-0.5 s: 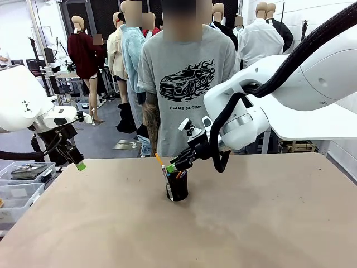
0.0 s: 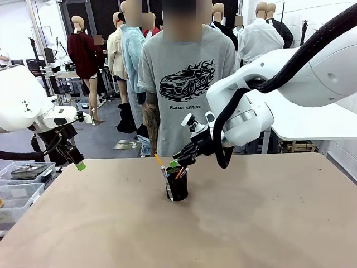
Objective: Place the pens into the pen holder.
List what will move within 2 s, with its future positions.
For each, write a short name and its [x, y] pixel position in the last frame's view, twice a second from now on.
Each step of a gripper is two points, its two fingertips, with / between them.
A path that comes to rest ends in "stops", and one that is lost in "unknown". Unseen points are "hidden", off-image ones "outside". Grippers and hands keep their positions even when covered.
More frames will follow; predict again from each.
robot's right gripper: [174, 160]/[171, 165] [188, 146]/[184, 152] [227, 129]/[222, 135] [259, 142]/[252, 146] [270, 140]/[262, 144]

